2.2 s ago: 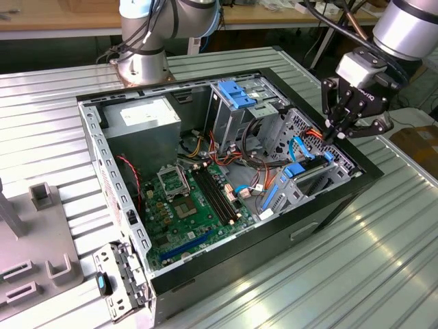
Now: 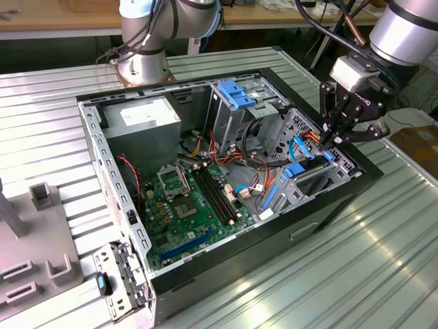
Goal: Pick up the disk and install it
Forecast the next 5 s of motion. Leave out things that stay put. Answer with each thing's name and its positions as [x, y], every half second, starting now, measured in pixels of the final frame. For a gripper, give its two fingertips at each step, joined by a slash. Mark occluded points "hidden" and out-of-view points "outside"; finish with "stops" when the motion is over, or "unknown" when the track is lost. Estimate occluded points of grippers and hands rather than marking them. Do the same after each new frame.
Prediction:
black power connector with orange wires: [322, 147] [322, 148] [321, 150] [321, 151] [320, 152] [319, 152] [319, 152] [318, 153] [318, 155] stops
gripper: [327, 144]/[330, 146] [327, 146]/[330, 149] [327, 147]/[329, 150] [325, 146]/[328, 149] [323, 147]/[326, 149] [323, 149]/[326, 152] [323, 149]/[326, 152] [323, 149]/[325, 152] [322, 151]/[324, 154] stops

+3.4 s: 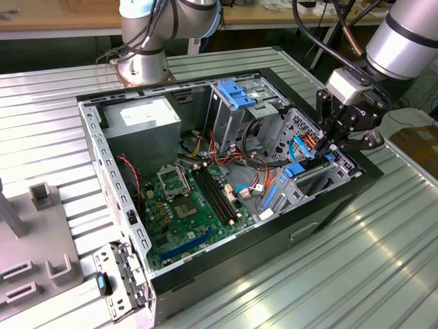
gripper: [323, 149]/[325, 152] [322, 150]/[324, 153] [321, 152]/[323, 154] [320, 153]/[322, 155] [319, 154]/[321, 156] [318, 155]/[320, 158] [313, 148]/[326, 163] [321, 137]/[335, 152] [320, 135]/[334, 151] [312, 130]/[326, 145] [301, 124]/[314, 139]

